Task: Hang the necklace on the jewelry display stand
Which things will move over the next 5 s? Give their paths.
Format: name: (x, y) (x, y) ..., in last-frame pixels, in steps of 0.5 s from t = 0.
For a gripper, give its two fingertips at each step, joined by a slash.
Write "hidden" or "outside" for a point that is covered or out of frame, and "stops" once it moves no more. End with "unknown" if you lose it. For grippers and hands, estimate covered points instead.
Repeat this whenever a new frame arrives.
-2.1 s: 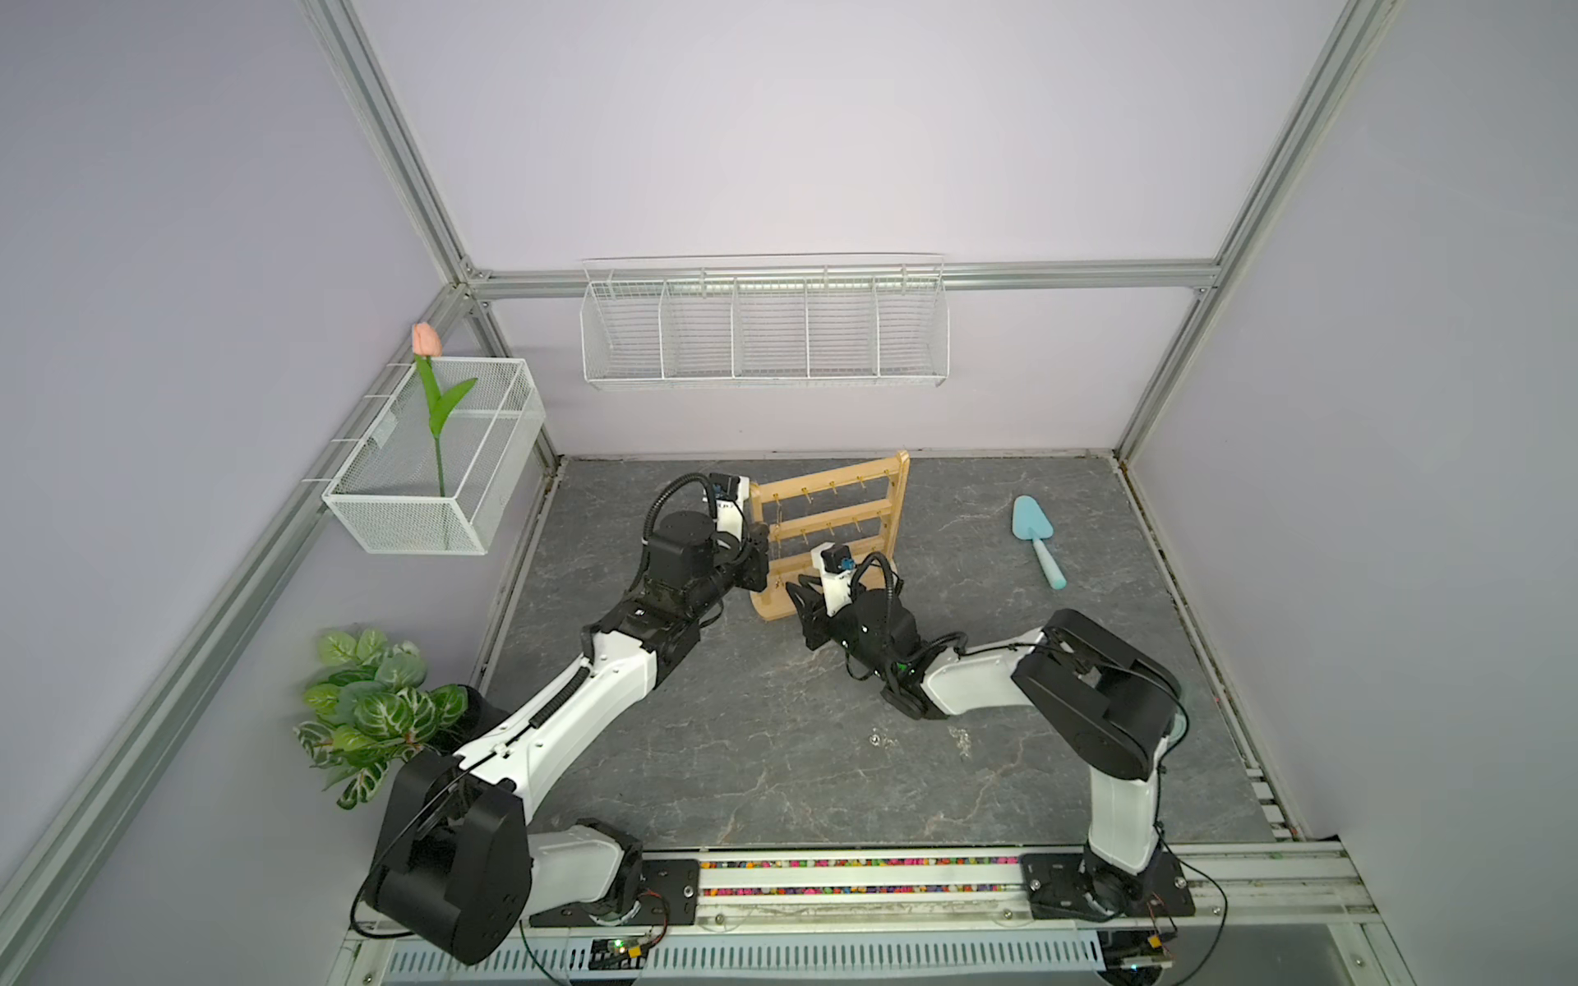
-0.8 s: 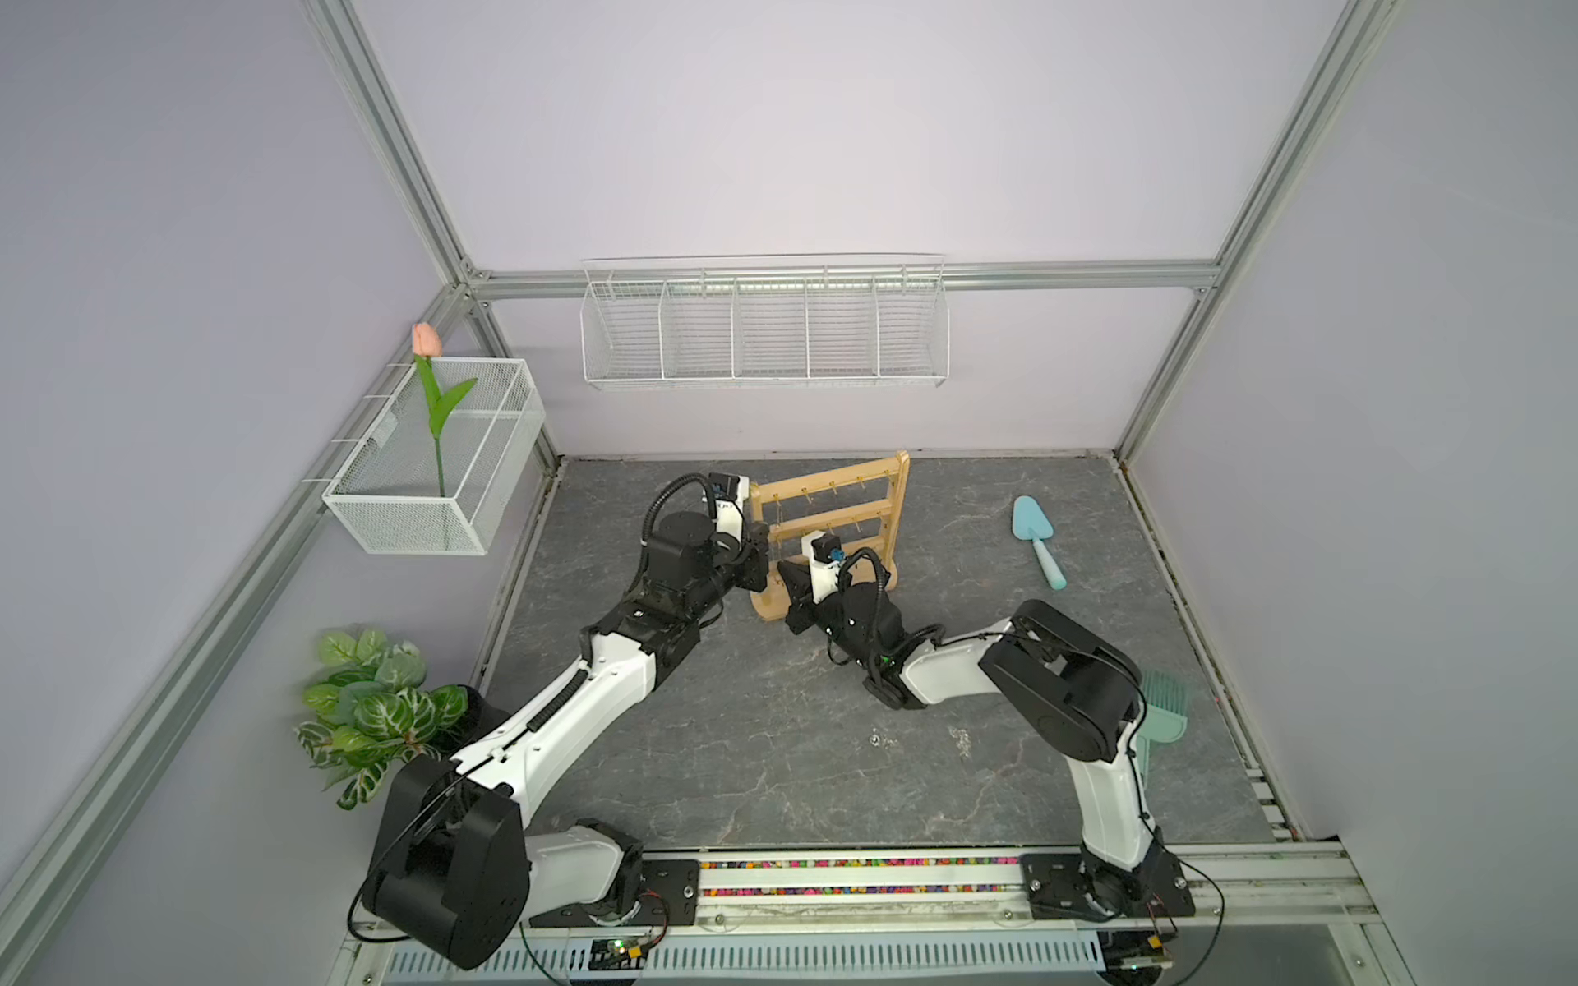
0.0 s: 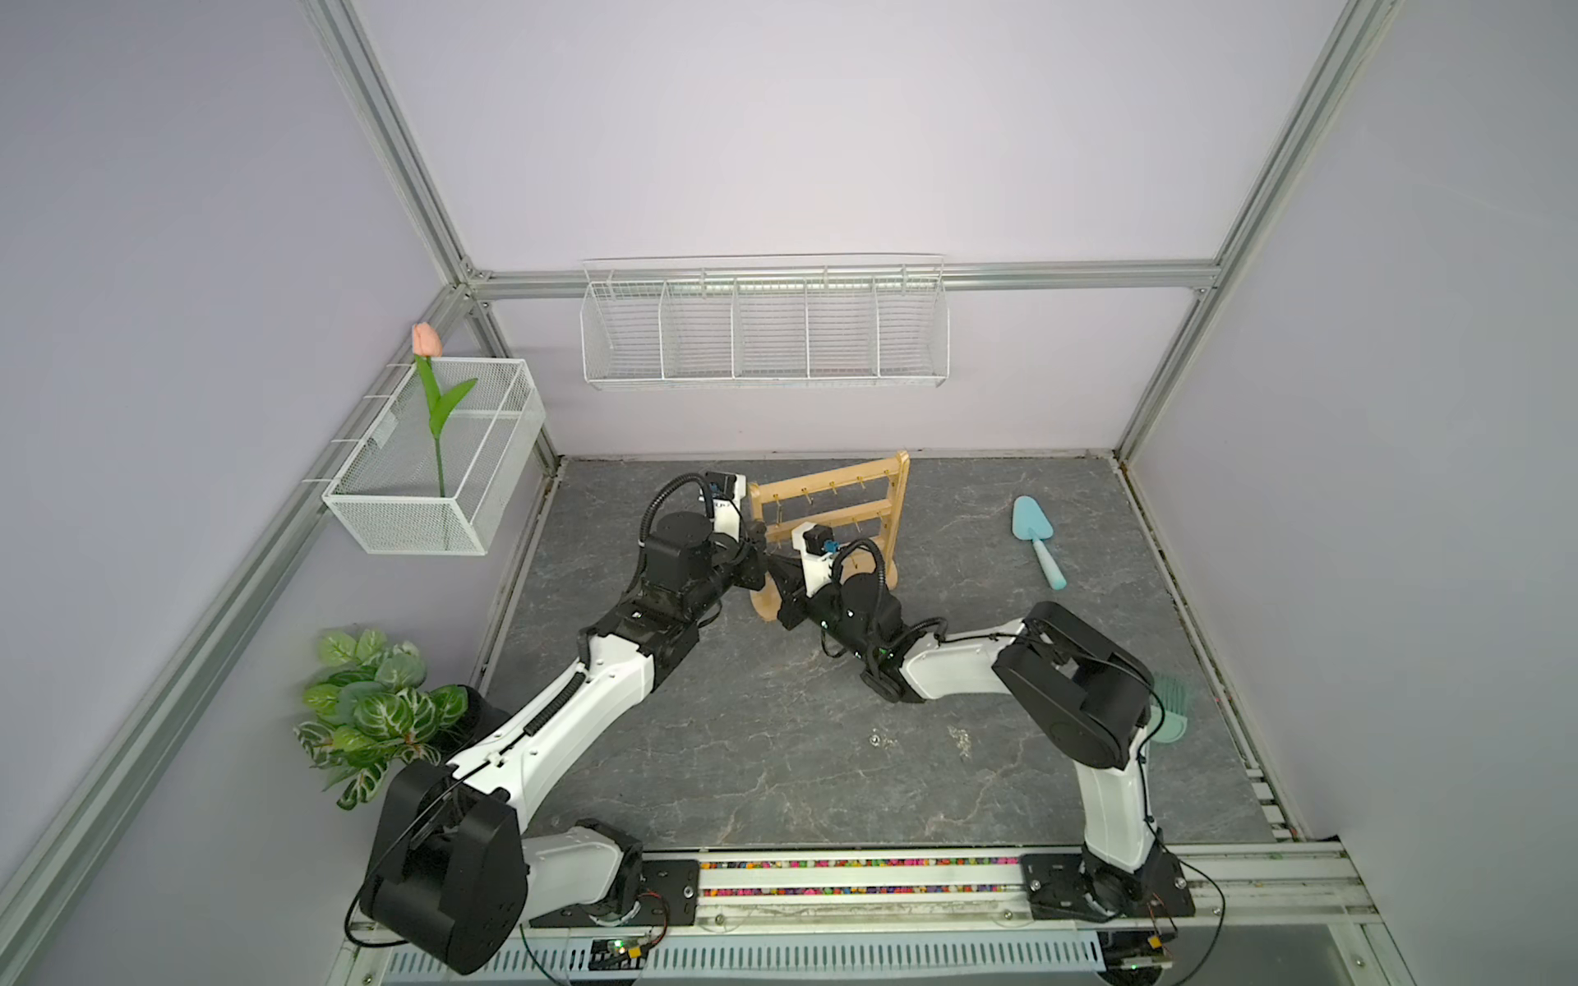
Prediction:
robot's left gripper: (763, 525)/(763, 526) (760, 525)/(761, 525) (769, 528)/(770, 528) (755, 531)/(756, 531) (753, 529)/(754, 529) (760, 533)/(761, 533) (762, 534)/(763, 534) (753, 550)/(768, 551) (751, 588)/(772, 586) (766, 580)/(786, 577) (772, 573)/(788, 570)
robot's right gripper: (765, 558)/(766, 558) (766, 569)/(767, 568) (775, 571)/(776, 570) (767, 575)/(768, 575) (775, 571)/(776, 571) (797, 560)/(797, 560) stops

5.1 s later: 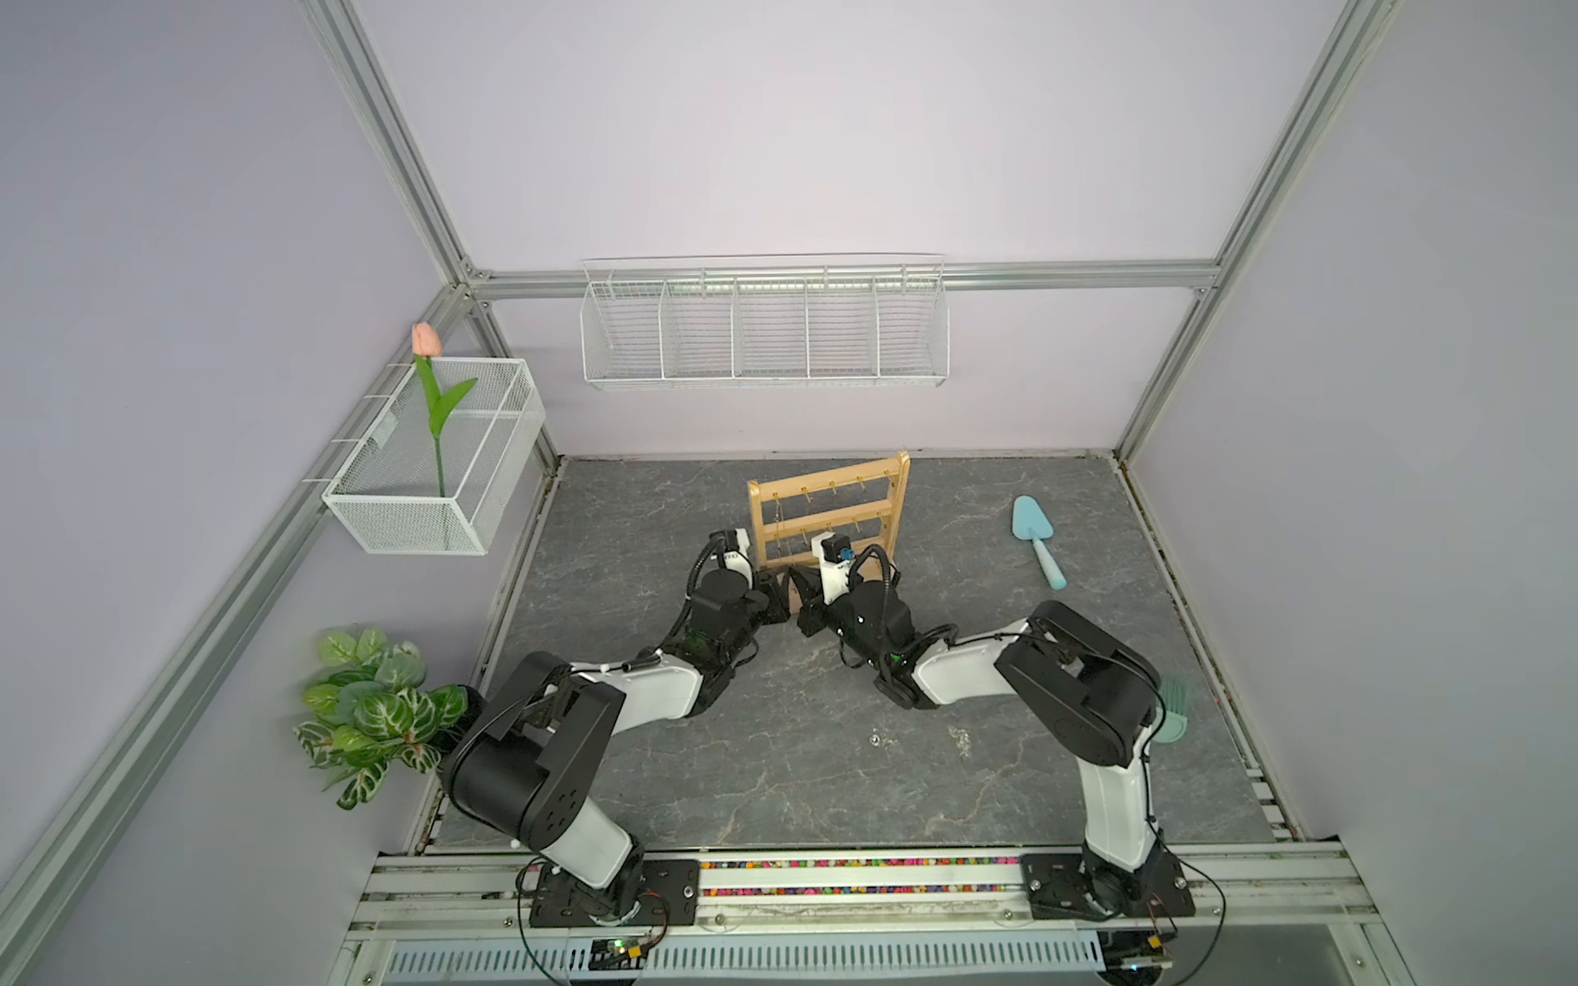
robot's left gripper: (774, 573)/(789, 570) (787, 569)/(788, 569) (789, 568)/(790, 568) (779, 574)/(779, 574) (765, 580)/(766, 580) (768, 561)/(768, 561) (770, 555)/(770, 555) (769, 555)/(770, 555) (766, 552)/(771, 551) (759, 552)/(767, 551) (745, 554)/(754, 552)

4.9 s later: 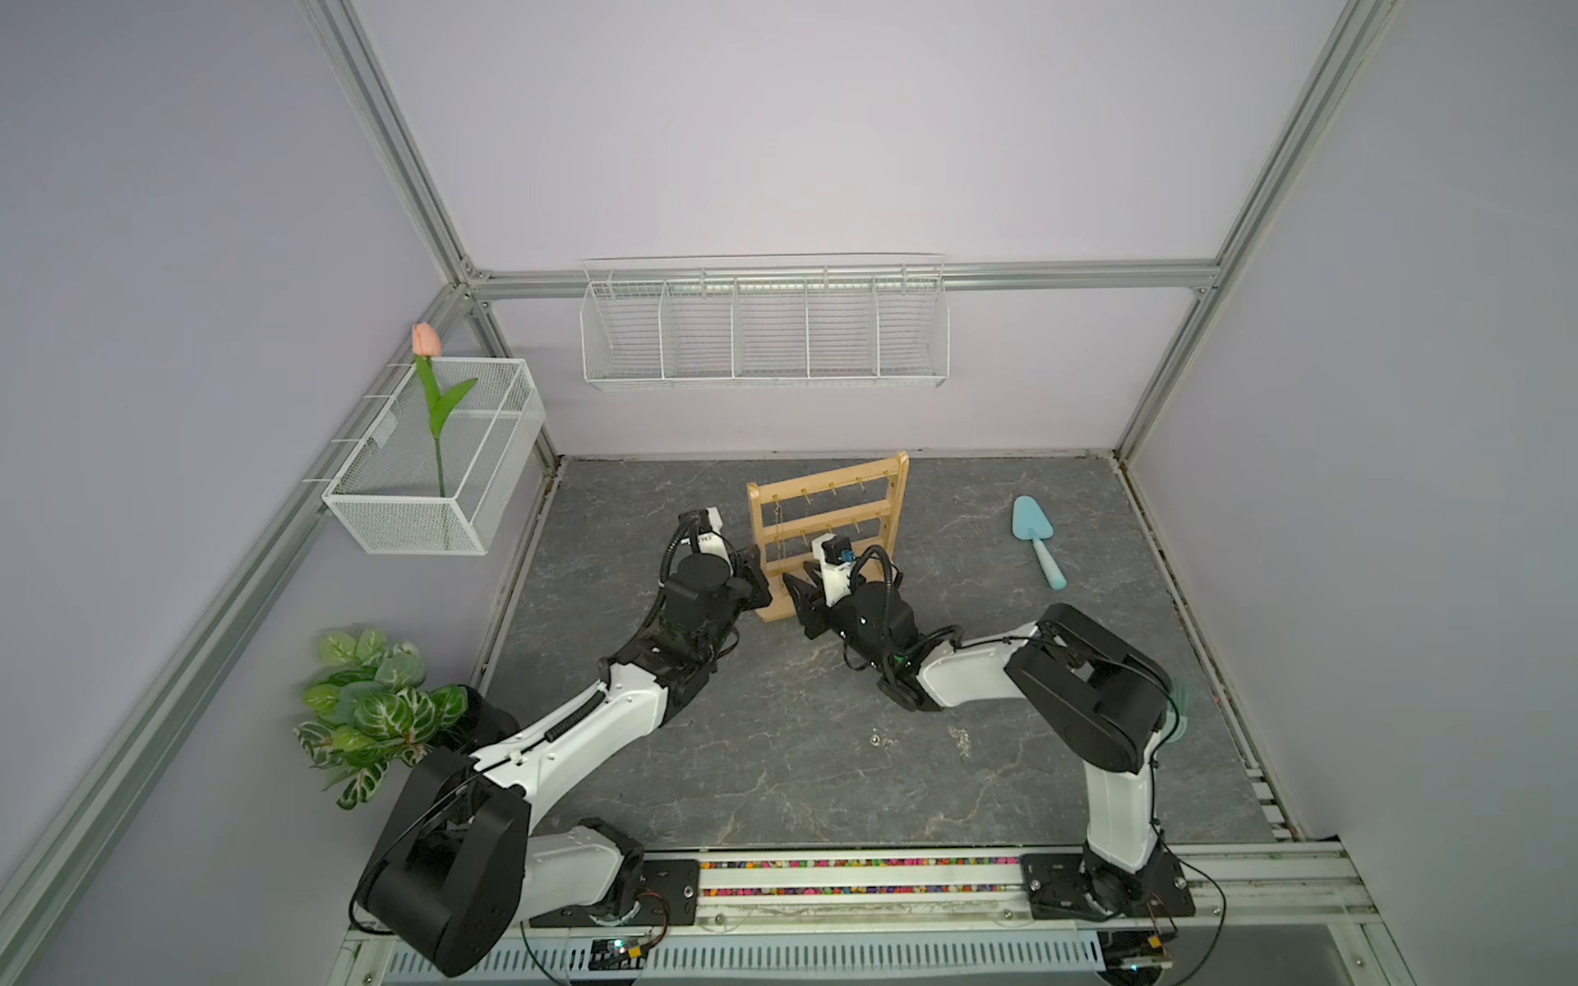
robot's left gripper: (749, 552)/(757, 550) (739, 576)/(747, 574) (725, 618)/(734, 614) (707, 626)/(715, 622) stops
robot's right gripper: (784, 575)/(803, 566) (797, 586)/(817, 575) (805, 586)/(817, 580) (777, 539)/(785, 535) stops

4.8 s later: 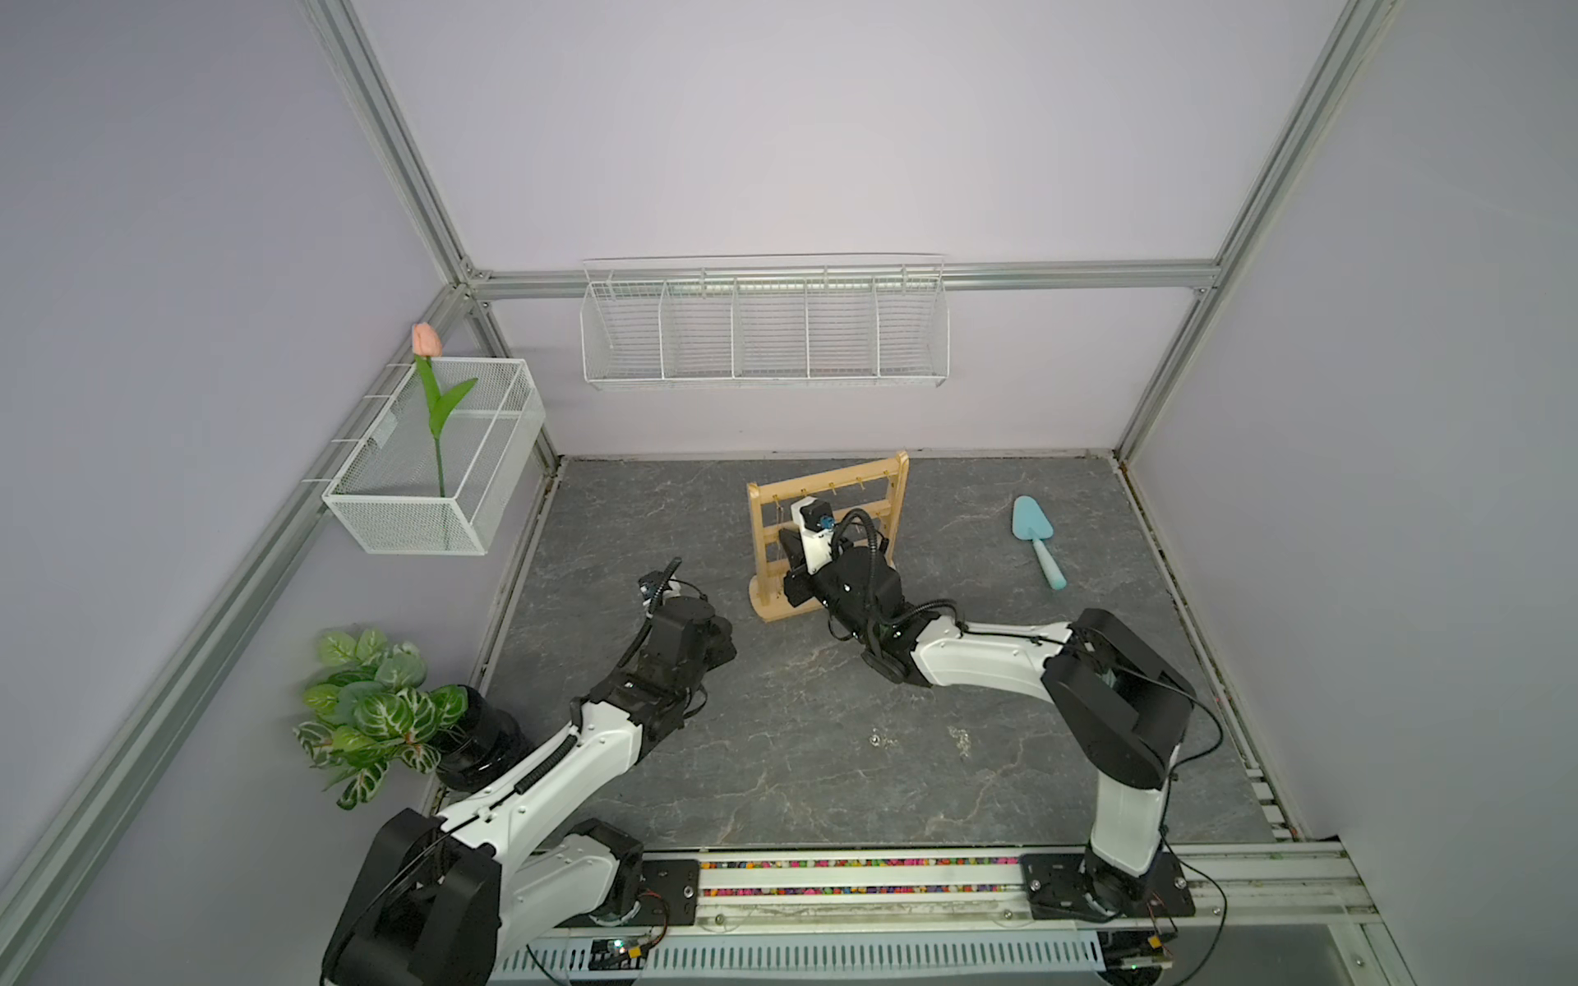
robot's left gripper: (705, 626)/(713, 622) (705, 626)/(713, 622) (708, 629)/(716, 625) (721, 622)/(729, 618) (780, 671)/(789, 670) (867, 714)/(882, 721) (892, 729)/(903, 737) (888, 742)/(897, 750) (890, 744)/(891, 746) (894, 726)/(895, 727) (880, 659)/(881, 659)
robot's right gripper: (780, 532)/(781, 532) (778, 534)/(783, 531) (782, 545)/(796, 538) (801, 545)/(823, 534) (870, 586)/(898, 576) (941, 649)/(968, 648) (977, 642)/(1003, 647) (976, 634)/(1001, 639) (975, 634)/(1000, 639) (973, 634)/(998, 639) (927, 640)/(949, 638)

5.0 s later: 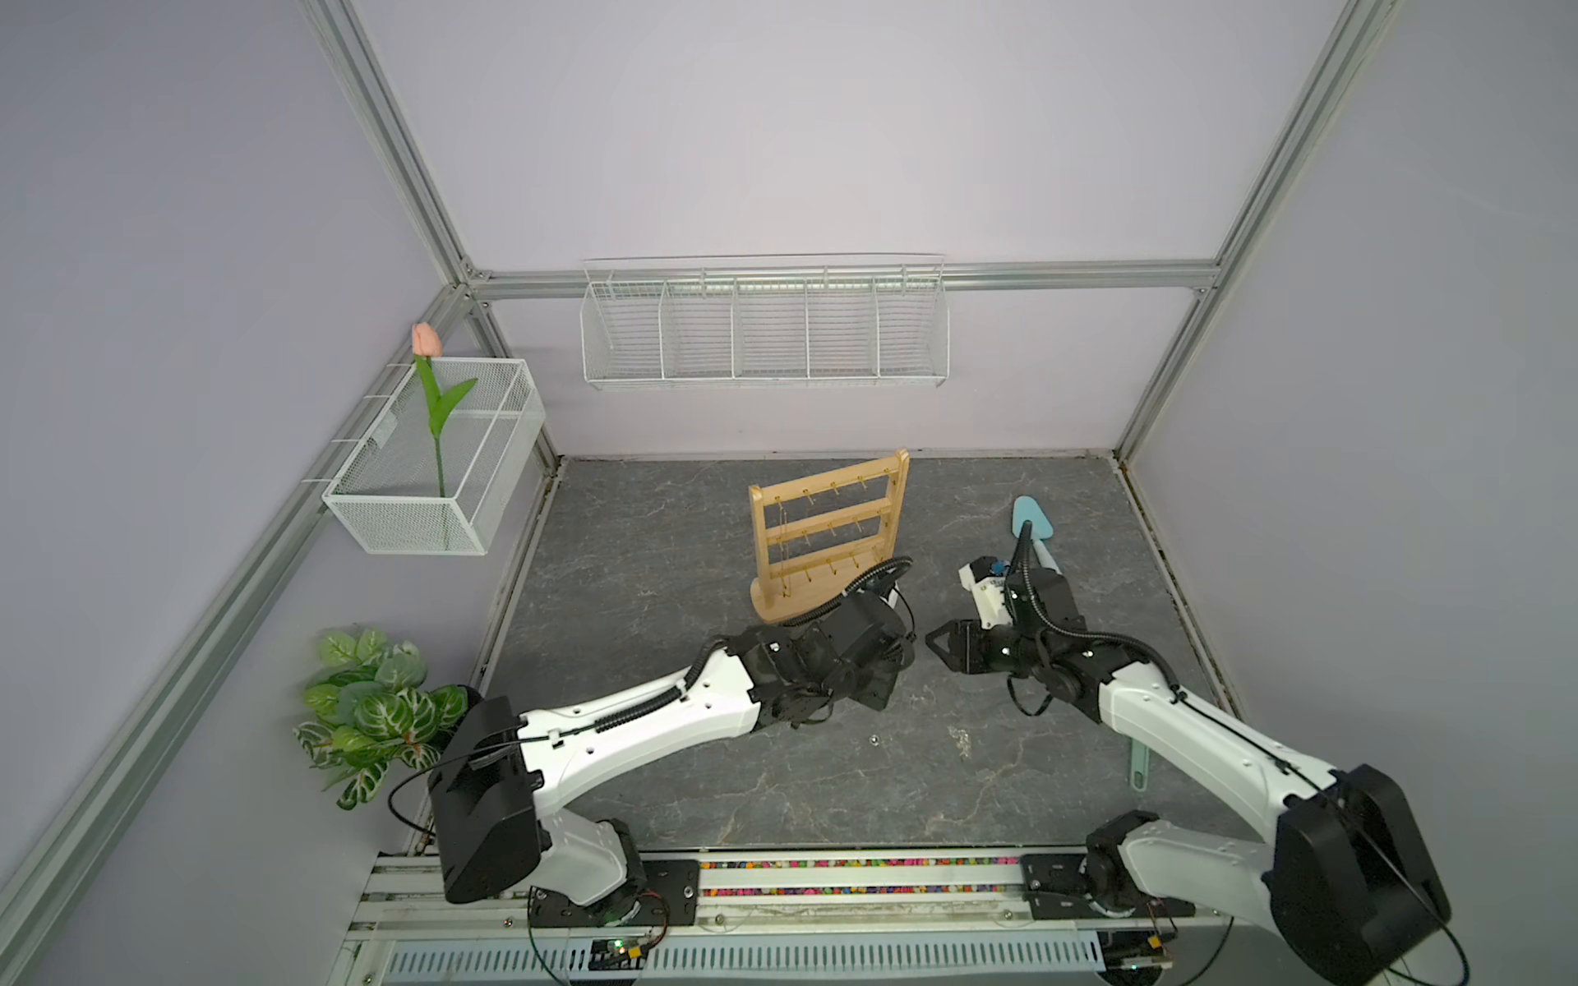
robot's left gripper: (880, 659)/(881, 659) (867, 620)/(868, 620) (865, 599)/(866, 599) (858, 587)/(858, 587) (854, 584)/(854, 584) (849, 581)/(850, 581) (824, 588)/(825, 588) (807, 628)/(821, 631) (793, 623)/(813, 626) (809, 653)/(825, 657) (810, 646)/(824, 650)
robot's right gripper: (928, 640)/(949, 638) (889, 642)/(902, 623) (851, 648)/(858, 617) (843, 631)/(846, 620) (840, 634)/(841, 626) (837, 637)/(837, 636) (824, 657)/(824, 656) (821, 654)/(821, 653) (824, 657)/(824, 657) (821, 645)/(821, 645) (819, 640)/(819, 639)

